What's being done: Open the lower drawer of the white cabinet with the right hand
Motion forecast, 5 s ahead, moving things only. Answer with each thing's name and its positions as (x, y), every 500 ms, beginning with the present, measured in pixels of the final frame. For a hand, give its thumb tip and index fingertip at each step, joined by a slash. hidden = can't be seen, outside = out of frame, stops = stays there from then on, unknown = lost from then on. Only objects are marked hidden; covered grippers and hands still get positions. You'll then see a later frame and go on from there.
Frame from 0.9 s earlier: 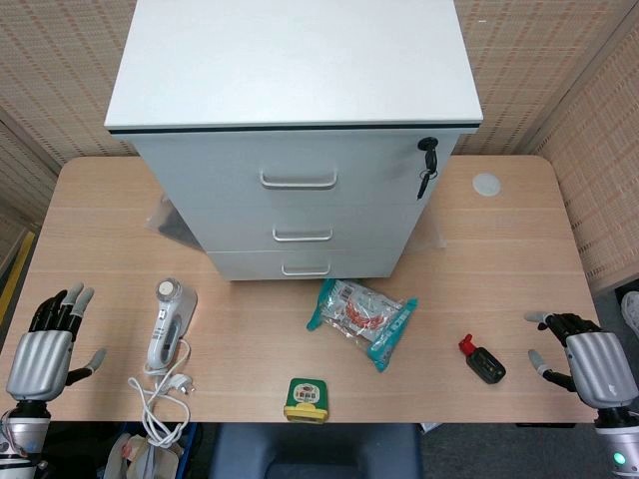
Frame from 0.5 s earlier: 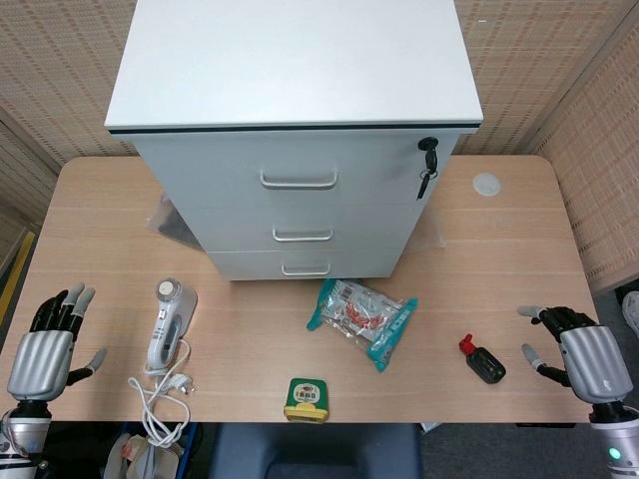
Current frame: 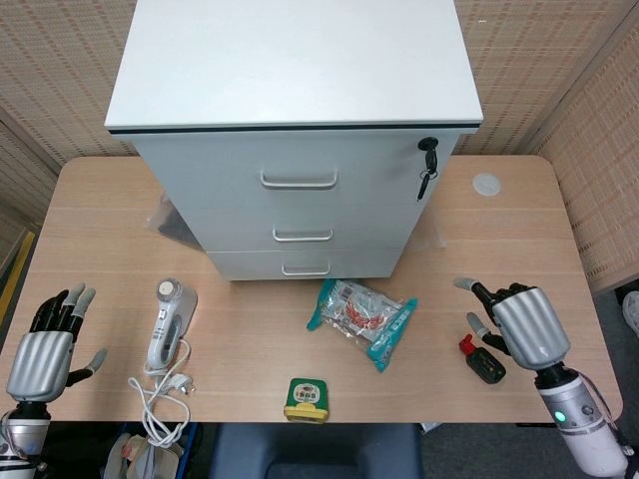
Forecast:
white cabinet drawer with handle: (302, 229) (302, 229) (302, 229) (302, 229) (302, 229) (302, 232) (302, 238) (302, 246) (302, 253) (302, 259) (302, 265)
right robot hand: (470, 315)/(456, 282) (417, 294)/(389, 255) (368, 279)/(334, 237) (357, 274)/(327, 236) (342, 267)/(316, 235) (337, 270)/(313, 239) (338, 286)/(315, 255) (338, 302)/(315, 273) (340, 315)/(316, 288) (345, 323)/(316, 299) (348, 328)/(316, 314)

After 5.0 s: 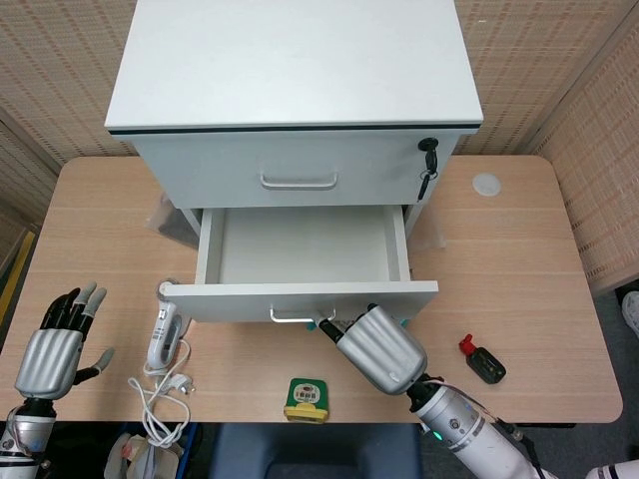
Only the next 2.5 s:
right robot hand: (348, 328)/(316, 314) (351, 334)/(313, 326) (355, 335)/(327, 334) (464, 350)/(435, 309) (548, 336)/(535, 289) (543, 347)/(539, 284)

